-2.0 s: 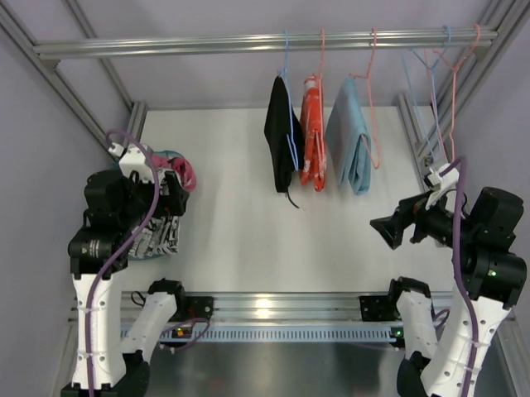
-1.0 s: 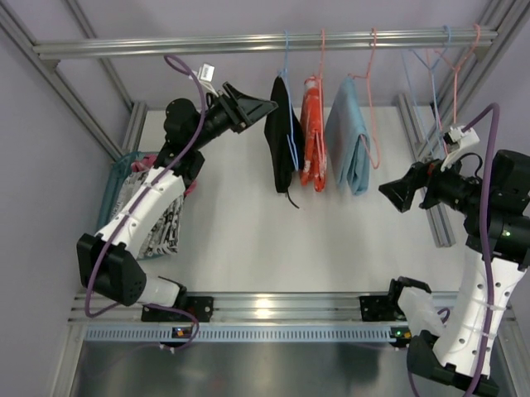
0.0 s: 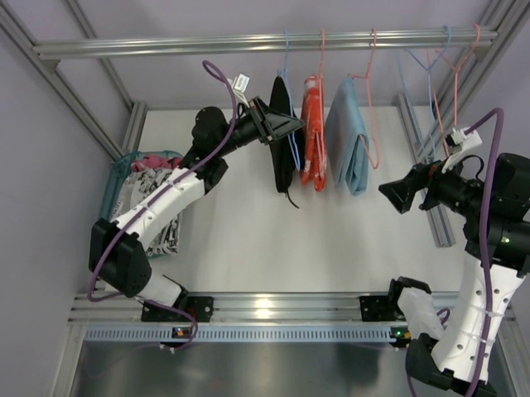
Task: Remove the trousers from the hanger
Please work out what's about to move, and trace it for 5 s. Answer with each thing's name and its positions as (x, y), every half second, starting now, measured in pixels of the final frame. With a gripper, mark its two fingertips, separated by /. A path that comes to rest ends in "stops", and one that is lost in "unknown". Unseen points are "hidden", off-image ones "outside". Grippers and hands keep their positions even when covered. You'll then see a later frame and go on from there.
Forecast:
black trousers: (284, 135) (288, 128) (279, 112) (266, 137) (265, 147) (259, 147) (250, 140) (244, 147) (247, 176) (259, 151) (272, 141)
blue wire hanger: (290, 104) (295, 100) (286, 85) (269, 116) (266, 132) (262, 135) (255, 132) (249, 131) (254, 132) (265, 110) (272, 96)
robot's left gripper: (302, 122)/(304, 122) (308, 118)/(308, 118) (300, 103)/(300, 103) (284, 136)/(284, 136) (279, 159)/(279, 159) (275, 159)/(275, 159) (274, 156)/(274, 156) (261, 155)/(267, 164) (226, 171)/(244, 193) (233, 178)/(253, 205) (254, 167)/(278, 192)
robot's right gripper: (381, 184)/(409, 174) (381, 183)/(408, 173) (379, 182)/(405, 172) (378, 157)/(402, 150) (331, 121)/(354, 109) (262, 125)/(283, 112) (241, 134)/(246, 132) (237, 134)/(237, 134) (242, 126)/(242, 126) (250, 96)/(250, 96) (257, 84)/(257, 84)

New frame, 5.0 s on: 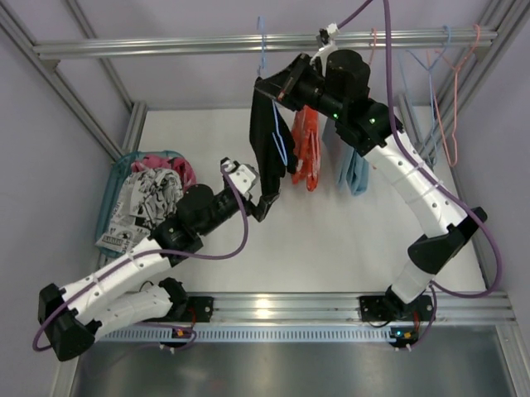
black trousers: (271, 141) (278, 141) (272, 137) (271, 140) (238, 147) (174, 152) (100, 159) (67, 184) (84, 188) (111, 142) (128, 173)
blue wire hanger: (272, 97) (275, 96) (277, 100) (275, 107) (264, 121) (255, 129) (254, 138) (251, 143) (251, 144) (251, 144) (255, 147)
robot's left gripper: (253, 168)/(277, 192) (256, 153)/(284, 172) (238, 141)/(257, 149) (253, 143)/(253, 143) (234, 112)/(234, 112) (181, 62)/(181, 62) (67, 73)/(67, 72) (39, 144)/(40, 144) (48, 140)/(49, 139) (59, 108)/(60, 107) (91, 174)/(92, 173)
robot's right gripper: (256, 84)/(256, 84) (261, 81)/(261, 81) (265, 86)/(265, 86) (259, 96)/(259, 96) (260, 114)/(260, 114) (262, 128)/(262, 128) (262, 135)/(262, 135) (258, 141)/(258, 141) stops

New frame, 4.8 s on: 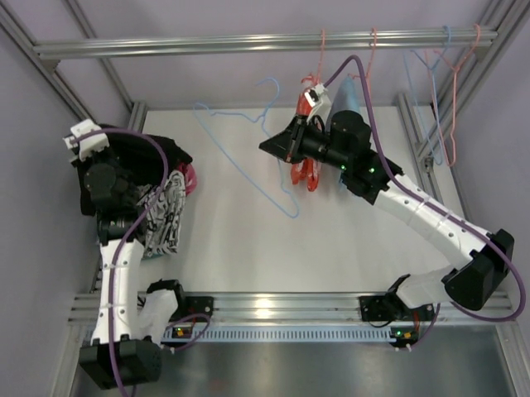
black trousers: (127, 167) (131, 182) (134, 195) (136, 199) stops
blue wire hanger: (253, 146) (258, 148) (264, 151) (290, 160) (379, 157) (427, 153) (427, 133) (420, 94) (411, 93) (402, 96) (404, 96)
robot's left gripper: (78, 142)/(79, 142) (123, 199)/(123, 199) (155, 197)/(161, 198) (146, 183)/(179, 192) (171, 160)/(198, 173) (174, 158)/(200, 169) (172, 159)/(199, 170) (170, 164)/(198, 175) (174, 165)/(200, 177) (193, 149)/(212, 155) (281, 127)/(293, 133)
robot's right gripper: (260, 144)/(260, 144) (261, 145)/(261, 145) (274, 153)/(274, 153) (306, 168)/(306, 168) (384, 170)/(384, 170) (451, 177)/(451, 177) (426, 126)/(426, 126) (416, 86)/(416, 86) (408, 91)/(410, 91) (401, 99)/(434, 97) (386, 138)/(420, 128)

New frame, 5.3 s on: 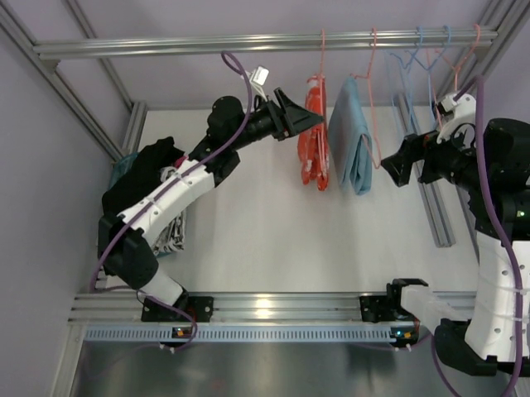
red and white patterned trousers: (314, 134) (308, 133) (310, 119) (311, 111) (299, 116) (284, 131) (284, 133) (281, 140) (280, 153) (275, 174) (280, 165)
pink wire hanger: (320, 106) (317, 105) (316, 102) (318, 93) (304, 104) (285, 130) (279, 136) (278, 139) (275, 146) (275, 146) (276, 137)
robot's left gripper: (311, 120)/(323, 118) (330, 113)/(335, 109) (333, 109)/(333, 109) (335, 102)/(335, 102) (319, 110)/(319, 110) (299, 145)/(299, 145) (295, 147)/(296, 147) (297, 151)/(297, 151) (287, 155)/(292, 158) (232, 165)/(252, 188) (250, 175)/(269, 201)
robot's right gripper: (383, 161)/(417, 150) (394, 162)/(431, 159) (385, 168)/(419, 166) (376, 170)/(405, 169) (375, 144)/(402, 140) (337, 116)/(349, 119) (296, 122)/(303, 123) (265, 126)/(269, 129) (254, 133)/(254, 133) (255, 132)/(255, 133) (257, 119)/(257, 119)

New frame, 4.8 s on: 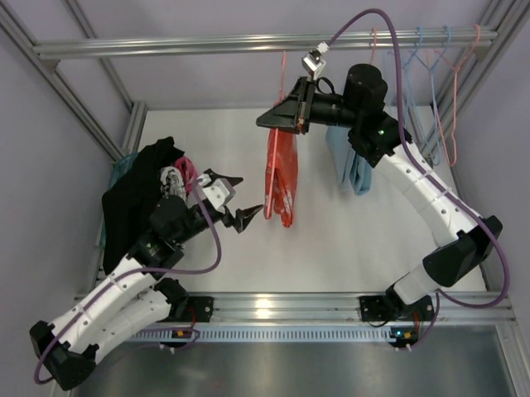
red and white patterned trousers: (282, 165) (276, 164) (279, 159) (277, 151) (268, 151) (268, 159) (238, 119) (141, 131) (100, 189) (138, 203) (149, 195)
pink wire hanger: (276, 138) (277, 136) (277, 134) (278, 132) (291, 144) (294, 153) (298, 167) (311, 175) (319, 179) (327, 182) (347, 177)
robot's left gripper: (243, 179)/(262, 205) (251, 161)/(273, 184) (256, 149)/(282, 170) (265, 142)/(276, 149) (260, 142)/(264, 144) (255, 131)/(259, 132) (222, 95)/(226, 96) (92, 120)/(98, 119) (70, 201)/(76, 199) (134, 183)/(138, 183) (148, 166)/(163, 170)
robot's right gripper: (257, 120)/(257, 121) (256, 120)/(256, 120) (256, 118)/(256, 118) (255, 115)/(256, 116) (273, 128)/(273, 129) (284, 149)/(284, 150) (289, 169)/(289, 169) (303, 175)/(303, 175) (312, 186)/(313, 186) (318, 186)/(318, 186) (333, 186)/(333, 186)

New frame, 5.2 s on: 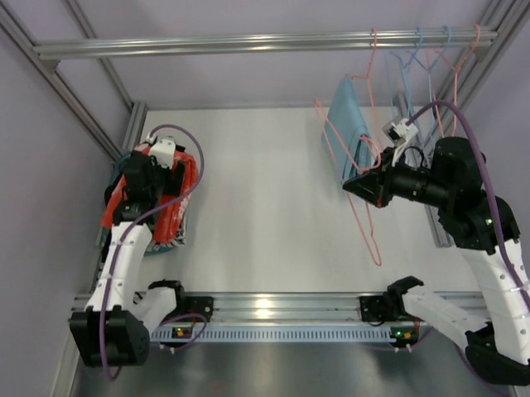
pink wire hanger: (354, 175) (371, 189) (366, 207) (334, 208) (326, 207) (328, 211) (330, 212) (311, 190) (320, 189) (325, 210) (289, 255)
robot's left gripper: (146, 170)/(174, 177) (158, 152)/(190, 167) (222, 137)/(233, 173) (310, 177)/(306, 205) (310, 196)/(308, 211) (303, 179)/(302, 197) (305, 188)/(305, 188) (280, 172)/(281, 172) (279, 176)/(279, 177) (258, 141)/(272, 168) (260, 159)/(270, 189)
robot's right gripper: (344, 184)/(344, 184) (389, 199)/(389, 198) (357, 213)/(357, 213) (321, 210)/(321, 210) (315, 211)/(315, 211) (316, 215)/(316, 215) (315, 218)/(317, 213) (332, 216)/(346, 194) (343, 216)/(348, 207) (360, 212)/(365, 205) (372, 221)/(374, 219)

